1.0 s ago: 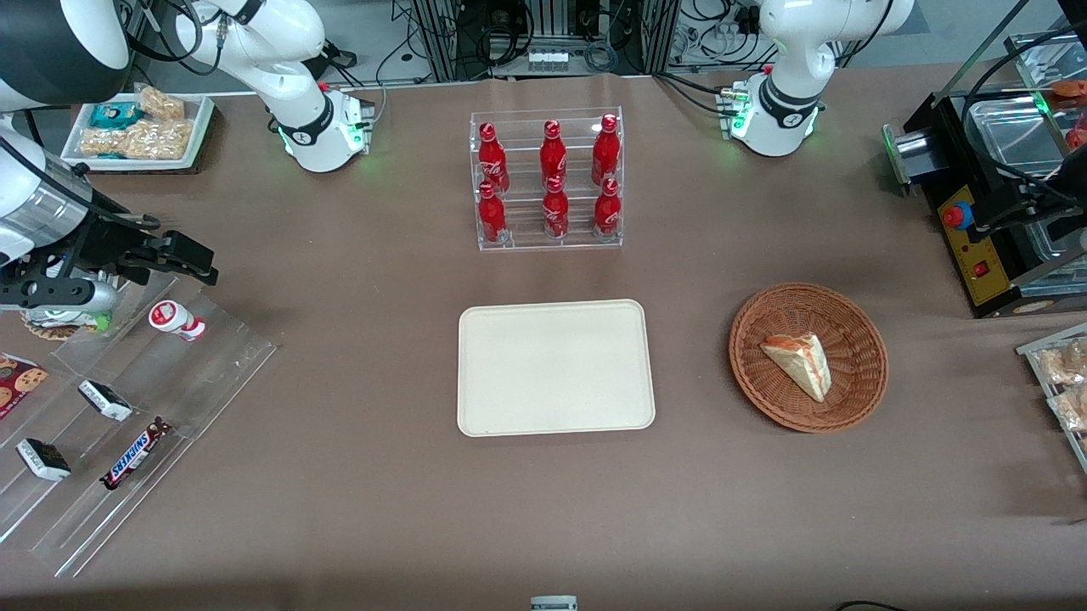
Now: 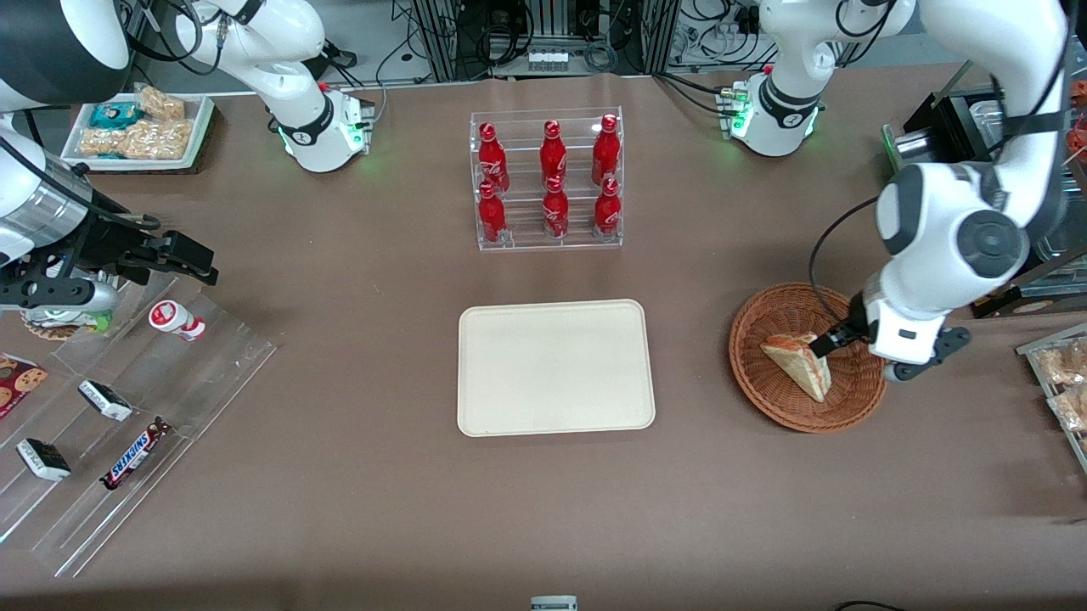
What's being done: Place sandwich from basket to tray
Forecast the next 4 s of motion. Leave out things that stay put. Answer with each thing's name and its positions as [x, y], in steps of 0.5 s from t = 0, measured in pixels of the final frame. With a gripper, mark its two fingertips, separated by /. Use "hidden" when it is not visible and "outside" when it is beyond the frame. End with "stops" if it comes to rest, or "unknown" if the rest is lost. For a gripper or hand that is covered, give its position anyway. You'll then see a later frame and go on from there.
triangular sandwich: [800, 363] [800, 363] [796, 363] [717, 359] [623, 368] [566, 375] stops
right gripper: [859, 356]/[883, 339] [834, 365]/[854, 348] [805, 373]/[822, 356] [708, 360]/[734, 351] [611, 367]/[637, 363] [572, 372]/[599, 372] [707, 364]/[739, 364] [885, 314]/[917, 315] [999, 265]/[1028, 268]

